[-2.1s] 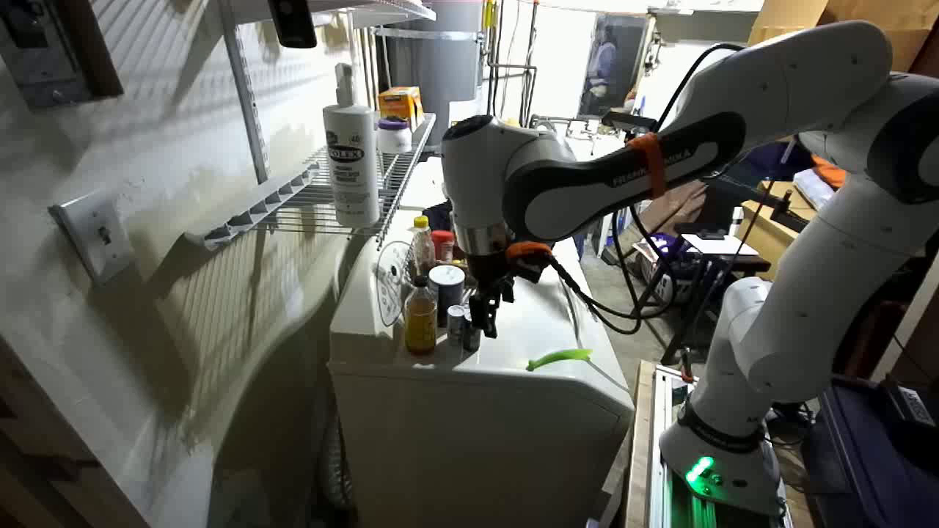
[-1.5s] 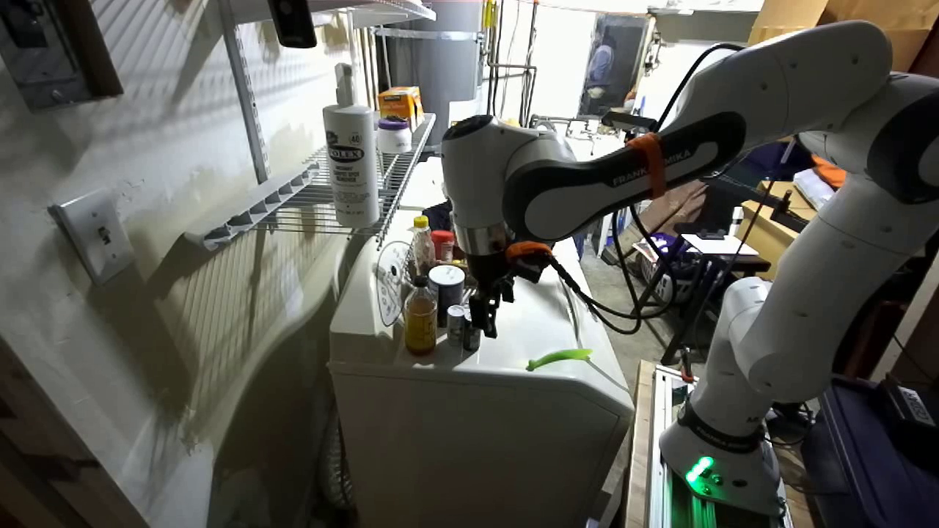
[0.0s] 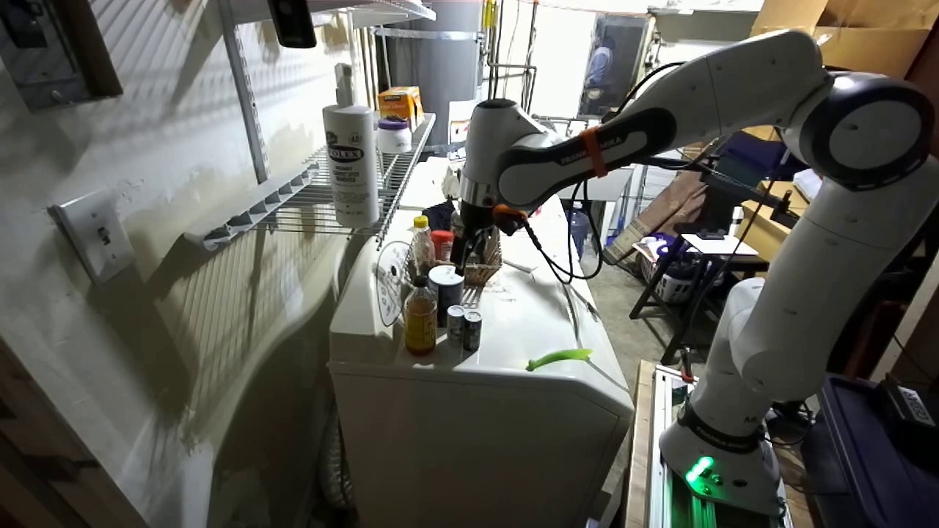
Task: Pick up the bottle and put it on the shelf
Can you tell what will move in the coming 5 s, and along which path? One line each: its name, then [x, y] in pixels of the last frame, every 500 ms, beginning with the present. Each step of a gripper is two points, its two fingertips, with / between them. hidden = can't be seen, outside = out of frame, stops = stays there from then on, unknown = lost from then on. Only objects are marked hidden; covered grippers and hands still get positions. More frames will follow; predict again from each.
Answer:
gripper: [478, 254]/[460, 273] [470, 265]/[451, 282] [467, 266]/[446, 283] [466, 268]/[445, 284] [467, 271]/[444, 285] [466, 270]/[443, 285] [463, 272]/[440, 285] [459, 273]/[436, 286] [457, 277]/[435, 290] [458, 277]/[438, 291] [465, 258]/[444, 274]

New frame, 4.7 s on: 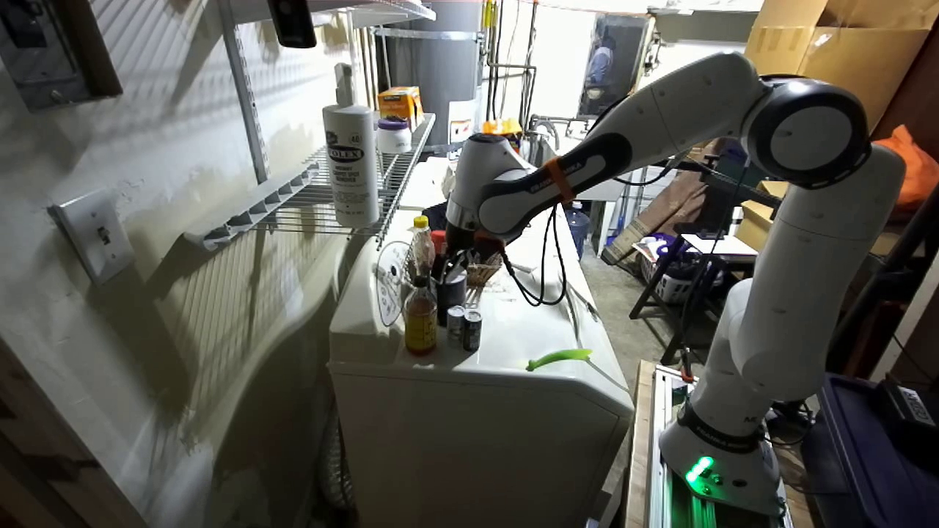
dark cylindrical canister with white top: [450, 296] [459, 271] [453, 207] [440, 178] [424, 162] [399, 159] [388, 159] [385, 161] [381, 163] stops
gripper: [460, 274]/[440, 288] [471, 249]/[449, 265] [471, 182]/[445, 193] [458, 141]/[430, 147] [448, 141]/[420, 147] [420, 136]/[392, 139] [409, 137]/[382, 136] [407, 142]/[381, 140] [403, 142]/[376, 140] [396, 140]/[368, 136] [425, 140]/[394, 138]

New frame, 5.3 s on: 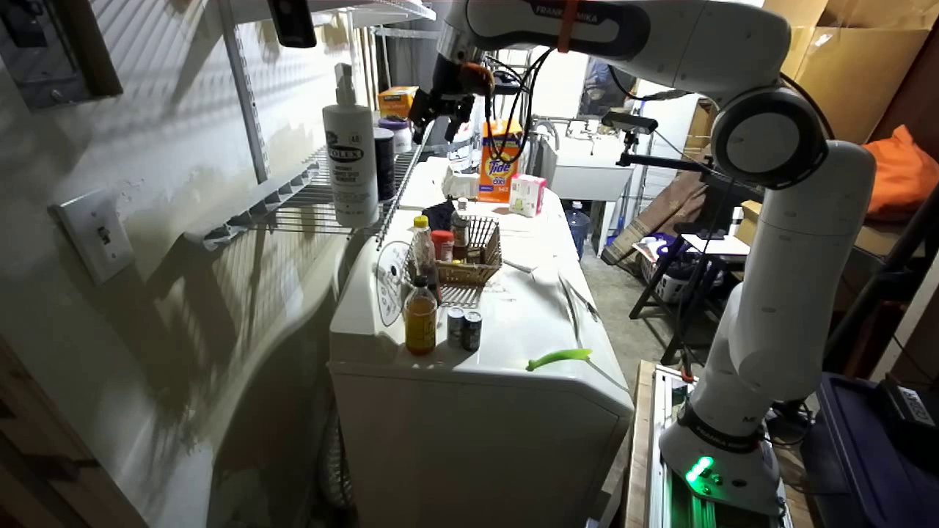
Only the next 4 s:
gripper: [448, 140]/[418, 142] [448, 144]/[420, 147] [429, 158]/[399, 159] [419, 162]/[389, 159] [425, 175]/[395, 174] [423, 185]/[393, 185] [411, 188]/[380, 184] [414, 186]/[384, 186] [459, 179]/[434, 187]

